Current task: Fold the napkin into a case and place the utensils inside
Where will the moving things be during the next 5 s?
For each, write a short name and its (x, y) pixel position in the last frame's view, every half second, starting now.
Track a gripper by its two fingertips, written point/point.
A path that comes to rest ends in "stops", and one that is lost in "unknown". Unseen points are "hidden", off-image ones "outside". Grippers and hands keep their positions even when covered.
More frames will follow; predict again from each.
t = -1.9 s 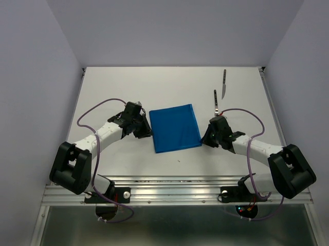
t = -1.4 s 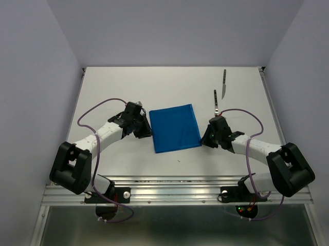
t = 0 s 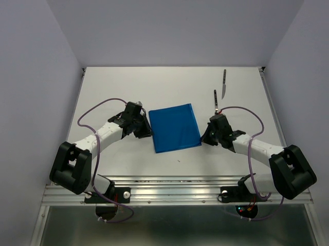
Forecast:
robot's left gripper: (151, 135)/(154, 134) (150, 135)/(153, 134) (143, 128)/(146, 127) (139, 128)/(142, 126) stops
robot's right gripper: (200, 139)/(200, 139) (190, 127)/(190, 127) (170, 116)/(170, 116) (161, 112)/(161, 112) (159, 112)/(159, 112) (156, 112)/(156, 112) (155, 111)/(155, 111) (155, 110)/(155, 110) (155, 109)/(155, 109) (155, 109)/(155, 109) (157, 103)/(162, 104)

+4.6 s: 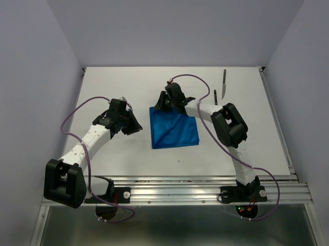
robot's left gripper: (139, 130)/(142, 128) (142, 130)/(144, 129) (157, 138)/(158, 138) (157, 140)/(159, 140) (156, 140)/(157, 139) (155, 141)/(156, 140) (155, 141)/(156, 140) (155, 141)/(156, 140) (155, 141)/(156, 140) (155, 141)/(156, 140) (156, 137)/(158, 136)
robot's right gripper: (154, 109)/(156, 109) (161, 100)/(165, 101) (177, 115)/(177, 115) (181, 112)/(181, 112) (184, 109)/(184, 109) (186, 107)/(186, 107) (190, 106)/(190, 106) (192, 105)/(192, 105) (192, 105)/(192, 105) (190, 106)/(190, 106) (188, 105)/(188, 105)

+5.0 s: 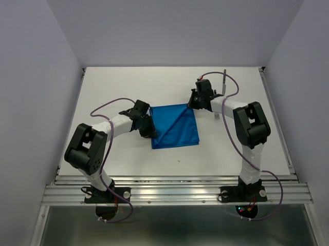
robot's left gripper: (156, 137)/(158, 136) (159, 130)/(160, 130) (158, 133)/(159, 132) (156, 136)/(157, 136) (155, 143)/(156, 142) (154, 141)/(155, 140) (154, 139)/(155, 138) (148, 131)/(149, 130) (146, 129)/(147, 128) stops
robot's right gripper: (188, 105)/(188, 105) (188, 105)/(188, 105) (187, 106)/(187, 106) (188, 105)/(188, 105) (181, 112)/(181, 112) (179, 112)/(179, 112) (174, 120)/(174, 120) (167, 123)/(167, 123) (166, 130)/(166, 130) (159, 136)/(159, 136) (166, 138)/(166, 138)

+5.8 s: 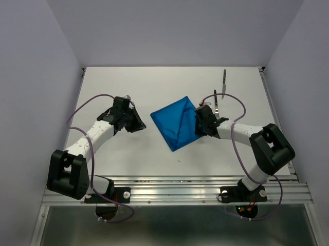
blue napkin: (179, 123) (179, 123) (179, 123) (179, 123) (179, 123) (178, 124) (175, 125) (173, 127) (173, 128) stops
robot's left gripper: (143, 128)/(145, 126) (144, 129)/(148, 127) (143, 129)/(147, 126) (141, 131)/(145, 128) (141, 132)/(146, 128) (145, 133)/(155, 125) (149, 129)/(158, 122) (153, 127)/(153, 126) (152, 128)/(152, 128) stops
robot's right gripper: (196, 131)/(197, 131) (171, 132)/(175, 130) (166, 141)/(172, 137) (164, 140)/(170, 137) (167, 138)/(168, 137) (165, 137)/(165, 137) (163, 135)/(163, 135) (162, 139)/(165, 137) (156, 146)/(166, 139) (157, 148)/(165, 142) (160, 143)/(160, 143)

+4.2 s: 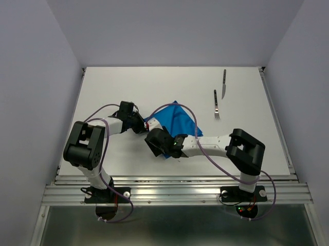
blue napkin: (173, 129) (173, 129) (164, 127) (135, 123) (104, 124) (117, 134) (128, 135) (109, 126) (108, 134) (132, 143) (136, 145)
robot's left gripper: (152, 129)/(152, 129) (152, 129)/(152, 129) (148, 121)/(148, 121) (125, 105)/(125, 105) (92, 99)/(92, 99) (125, 113)/(125, 113) (136, 112)/(136, 112) (90, 101)/(90, 101) (112, 110)/(112, 110) (144, 120)/(144, 120) (154, 124)/(154, 124)
robot's right gripper: (155, 147)/(164, 140) (160, 146)/(163, 143) (153, 141)/(153, 141) (125, 128)/(125, 128) (97, 128)/(97, 128) (129, 138)/(129, 138) (138, 136)/(138, 136) (94, 131)/(94, 131) (117, 137)/(117, 137) (147, 144)/(147, 144) (159, 147)/(159, 147)

